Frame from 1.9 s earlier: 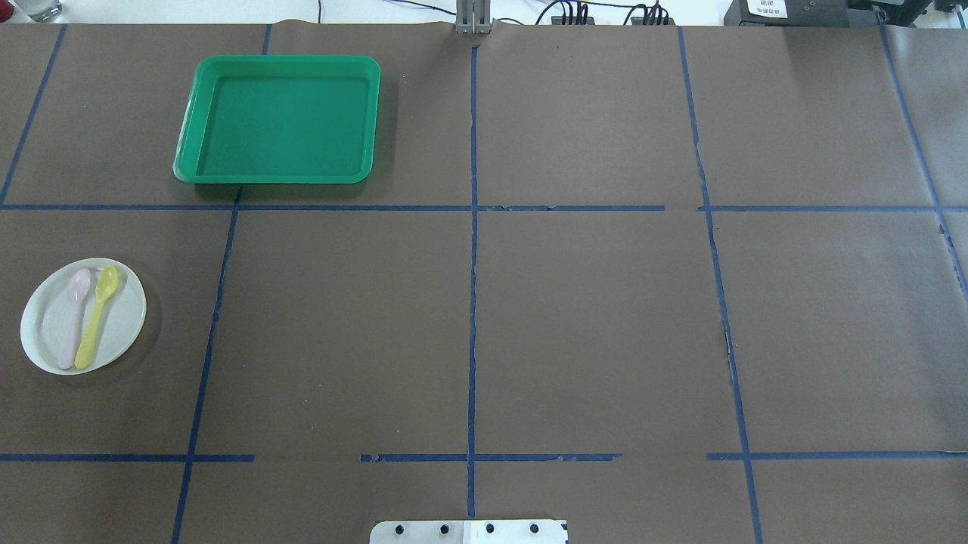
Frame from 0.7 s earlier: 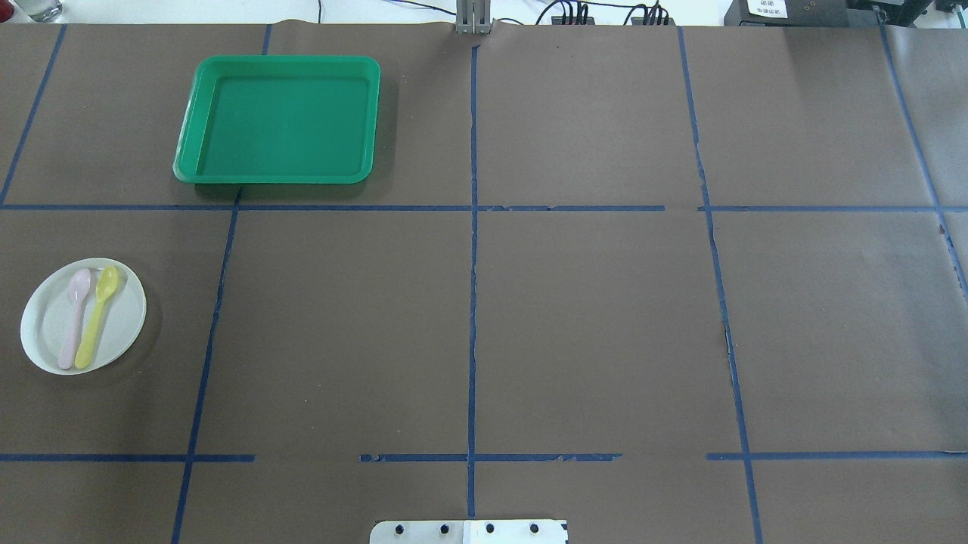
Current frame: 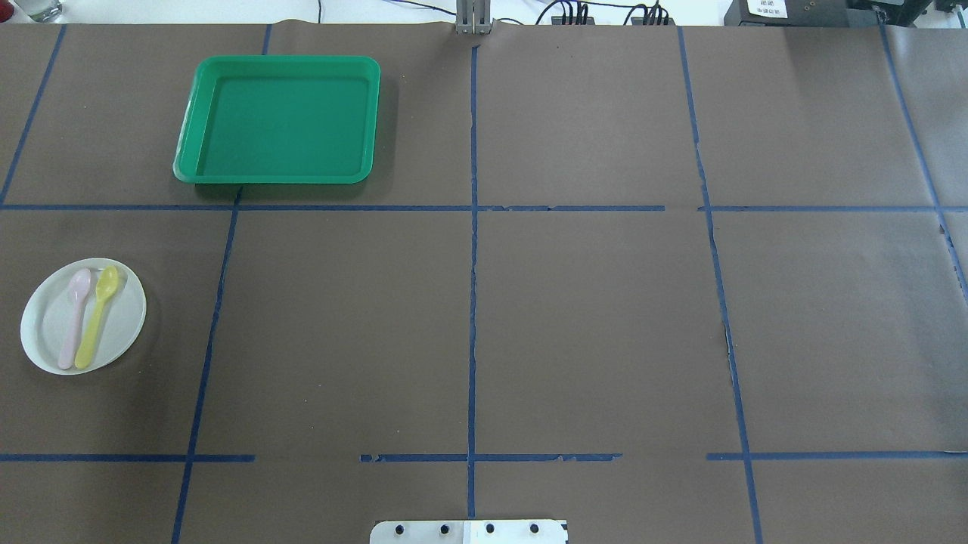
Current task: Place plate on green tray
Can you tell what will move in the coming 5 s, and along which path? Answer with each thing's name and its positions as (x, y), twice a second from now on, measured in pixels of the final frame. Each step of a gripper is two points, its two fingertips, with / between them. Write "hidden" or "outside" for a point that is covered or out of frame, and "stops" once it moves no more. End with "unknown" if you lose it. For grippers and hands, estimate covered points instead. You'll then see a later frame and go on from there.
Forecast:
white plate: (83, 316) (83, 316) (83, 316) (83, 316) (85, 315) (78, 328) (62, 337) (54, 314) (130, 209) (225, 150) (258, 125)
pink spoon: (74, 316) (74, 316) (74, 316) (74, 316) (76, 316) (71, 329) (54, 337) (44, 317) (119, 212) (214, 153) (247, 129)
yellow spoon: (97, 316) (97, 316) (97, 316) (97, 316) (100, 315) (96, 328) (79, 337) (68, 314) (145, 207) (239, 148) (270, 121)
robot's left gripper: outside outside/(28, 277) (3, 299)/(51, 300) (17, 305)/(56, 307) (29, 307)/(54, 309) (36, 314)/(38, 314) (10, 329)/(11, 330) (4, 302)/(4, 302) (91, 201)/(92, 201) (178, 158)/(179, 157) (206, 142)/(208, 141)

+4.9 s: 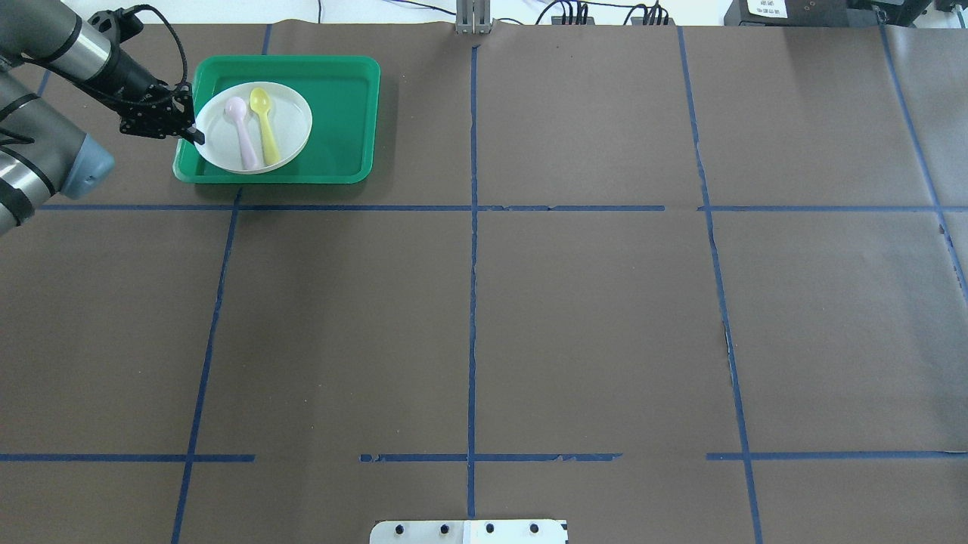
white plate: (253, 128) (270, 116) (276, 116) (277, 118) stops
pink spoon: (242, 131) (258, 122) (264, 122) (265, 125) (271, 129) stops
yellow spoon: (265, 124) (281, 114) (287, 113) (286, 115) (292, 119) stops
robot's left gripper: (202, 144)/(203, 144) (223, 140)/(224, 139) (232, 143)/(233, 142) (230, 142)/(231, 142) (215, 150)/(237, 133) (193, 144)/(230, 116) (137, 120)/(178, 93) (39, 101)/(87, 91) outside outside outside

